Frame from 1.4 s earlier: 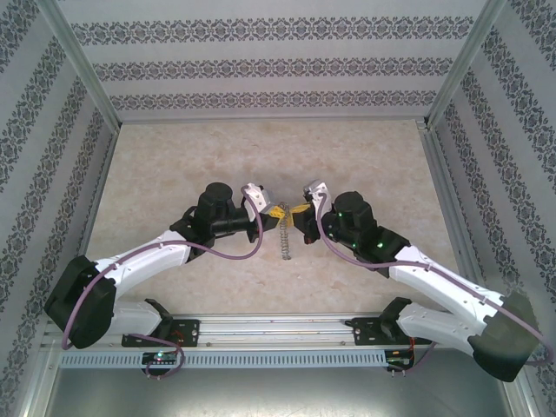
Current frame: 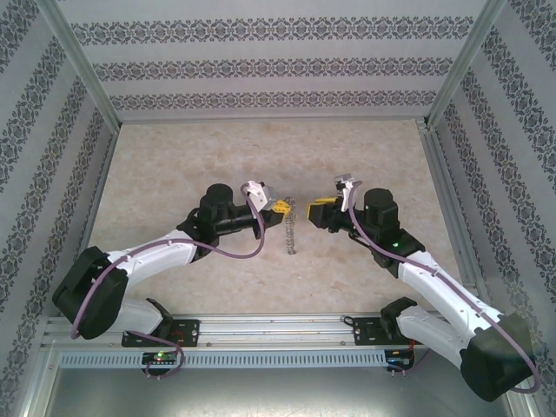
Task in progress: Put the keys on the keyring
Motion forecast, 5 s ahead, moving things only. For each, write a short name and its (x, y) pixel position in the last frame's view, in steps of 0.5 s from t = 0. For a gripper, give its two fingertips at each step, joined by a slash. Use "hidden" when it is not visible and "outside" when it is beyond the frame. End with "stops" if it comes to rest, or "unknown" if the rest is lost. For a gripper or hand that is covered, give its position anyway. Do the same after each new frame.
metal plate with keyrings: (290, 225) (288, 218) (286, 212) (286, 209) (290, 215) (289, 208) (287, 206) (285, 212) (282, 219) stops
key with yellow tag: (308, 210) (303, 205) (297, 200) (293, 198) (294, 202) (291, 201) (292, 201) stops
robot's left gripper: (290, 209)/(290, 209) (286, 197)/(286, 197) (285, 193)/(285, 193) (285, 190)/(285, 191) (287, 193)/(287, 193) (288, 192)/(288, 192) (288, 190)/(288, 190) (281, 172)/(285, 183) (281, 181)/(285, 192) (285, 191)/(286, 200) (287, 191)/(288, 199)
robot's right gripper: (306, 206)/(315, 203) (304, 193)/(313, 189) (293, 193)/(301, 190) (292, 193)/(301, 190) (292, 195)/(298, 190) (290, 196)/(291, 194) (291, 194)/(291, 194) (292, 191)/(293, 191) (294, 196)/(294, 196) stops

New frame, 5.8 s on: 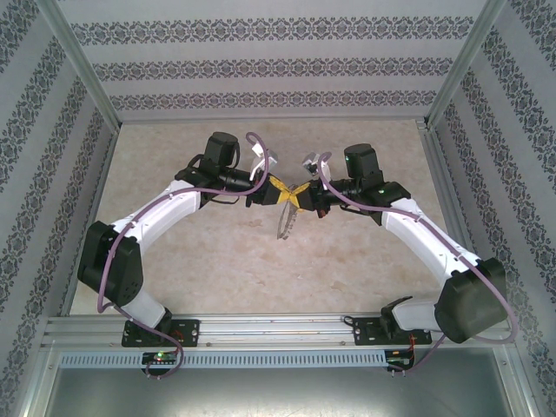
key with yellow tag: (294, 202) (297, 200) (301, 196) (296, 194) (297, 194) (298, 193) (294, 196) (290, 199) (291, 197) (291, 199) (293, 214)
robot's left gripper: (289, 194)/(289, 196) (289, 197)/(289, 197) (290, 184)/(290, 184) stops
robot's right gripper: (290, 198)/(290, 198) (296, 195)/(299, 190) (301, 195)/(306, 188) (299, 192)/(302, 187) (301, 192)/(304, 186) (296, 190)/(297, 189) (296, 192)/(296, 192) (292, 197)/(292, 197) (301, 210)/(303, 207) (301, 194)/(305, 190) (295, 189)/(295, 188)

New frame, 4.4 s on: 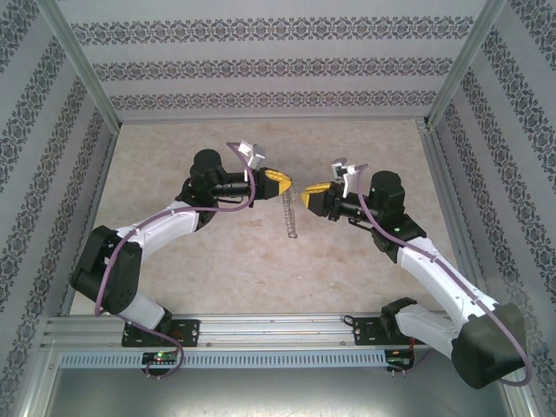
metal plate with keyrings: (289, 209) (286, 219) (283, 229) (283, 235) (288, 236) (293, 236) (294, 236) (295, 240) (292, 240) (284, 245) (282, 246)
key with yellow tag: (291, 196) (292, 211) (294, 225) (297, 235) (302, 239) (307, 243) (308, 243) (310, 244) (308, 243) (301, 244) (301, 246)
robot's left gripper: (290, 183)/(290, 183) (290, 181)/(290, 182) (290, 181)/(290, 181) (289, 180)/(289, 180) (276, 191)/(280, 197) (268, 192)/(282, 206) (264, 195)/(281, 207) stops
robot's right gripper: (302, 195)/(306, 191) (296, 189)/(296, 188) (289, 196)/(289, 196) (299, 189)/(303, 185) (314, 209)/(325, 211) (321, 225)/(332, 229) (317, 229)/(327, 232) (320, 230)/(320, 230) (318, 225)/(318, 225) (299, 227)/(308, 229) (300, 236)/(310, 238)

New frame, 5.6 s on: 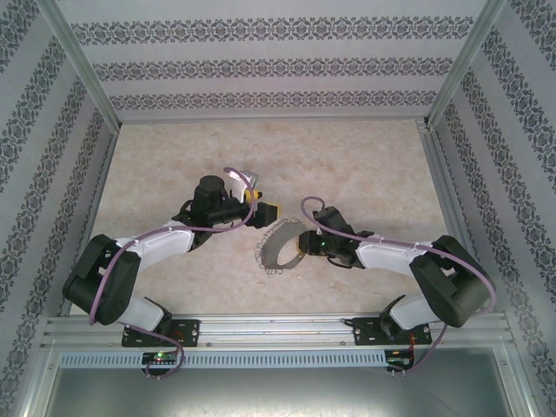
metal plate with keyrings: (282, 246) (279, 244) (278, 244) (274, 244) (267, 245) (265, 245) (265, 245) (265, 245) (262, 241) (265, 236) (268, 233)
key with yellow tag: (301, 247) (298, 242) (297, 240) (293, 240) (286, 241) (281, 241) (280, 242) (280, 242) (274, 238) (279, 232) (287, 229)
robot's left gripper: (263, 195)/(280, 208) (263, 195)/(280, 208) (259, 195)/(275, 207) (258, 187)/(274, 193) (236, 186)/(259, 194) (236, 182)/(259, 191) (237, 177)/(260, 184) (239, 181)/(262, 188) (240, 181)/(262, 187) (242, 181)/(265, 187) (260, 205)/(278, 217)
robot's right gripper: (302, 242)/(310, 243) (307, 240)/(307, 240) (304, 238)/(307, 239) (302, 240)/(308, 243) (294, 240)/(296, 241) (291, 236)/(294, 237) (290, 234)/(297, 237) (289, 234)/(294, 236) (288, 233)/(288, 233) (289, 221)/(290, 221) (290, 217)/(290, 217)

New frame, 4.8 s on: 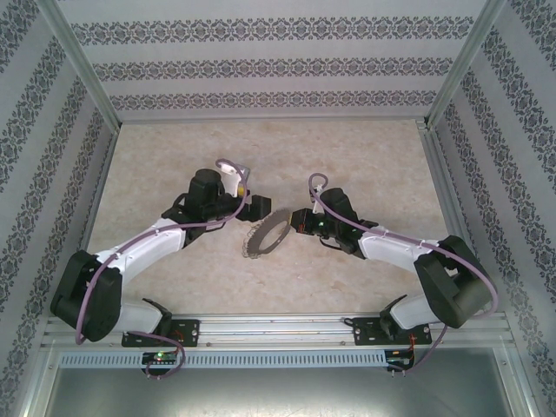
robot's left gripper: (251, 193)/(272, 202) (265, 222)/(281, 239) (271, 232)/(286, 253) (274, 230)/(285, 246) (277, 231)/(284, 241) (263, 213)/(285, 237) (255, 196)/(283, 216) (253, 197)/(282, 216) (251, 199)/(280, 218) (248, 203)/(277, 221) (237, 198)/(268, 210)
robot's right gripper: (291, 219)/(291, 219) (290, 217)/(290, 217) (290, 216)/(290, 216) (290, 216)/(290, 216) (290, 216)/(290, 216) (294, 226)/(302, 228) (293, 240)/(301, 242) (287, 236)/(293, 238) (283, 234)/(288, 236) (292, 225)/(298, 228) (292, 227)/(300, 228)

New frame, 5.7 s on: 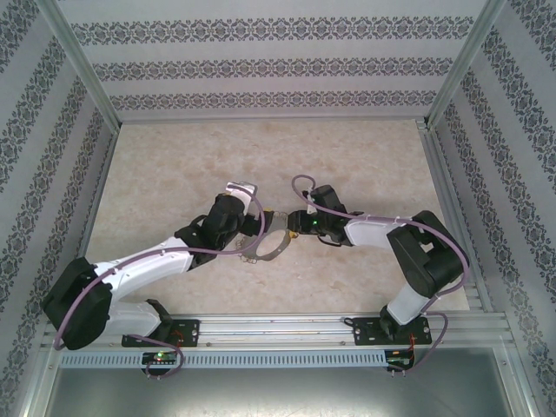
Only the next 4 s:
metal plate with keyrings: (264, 237) (264, 237) (264, 237) (264, 237) (264, 237) (264, 237) (268, 235) (273, 231) (279, 228)
key with yellow tag: (292, 233) (292, 232) (293, 233) (293, 234) (293, 234) (293, 234) (292, 228) (290, 220) (288, 211)
robot's left gripper: (237, 199)/(267, 210) (275, 216)/(287, 224) (284, 222)/(291, 229) (286, 224)/(292, 230) (286, 225)/(291, 230) (286, 227)/(291, 231) (289, 227)/(290, 228) (289, 216)/(289, 216) (283, 208)/(283, 208)
robot's right gripper: (290, 222)/(298, 222) (319, 215)/(328, 218) (322, 218)/(331, 221) (322, 218)/(331, 222) (322, 218)/(330, 221) (321, 217)/(329, 221) (321, 217)/(329, 220) (320, 214)/(329, 217) (315, 208)/(323, 211)

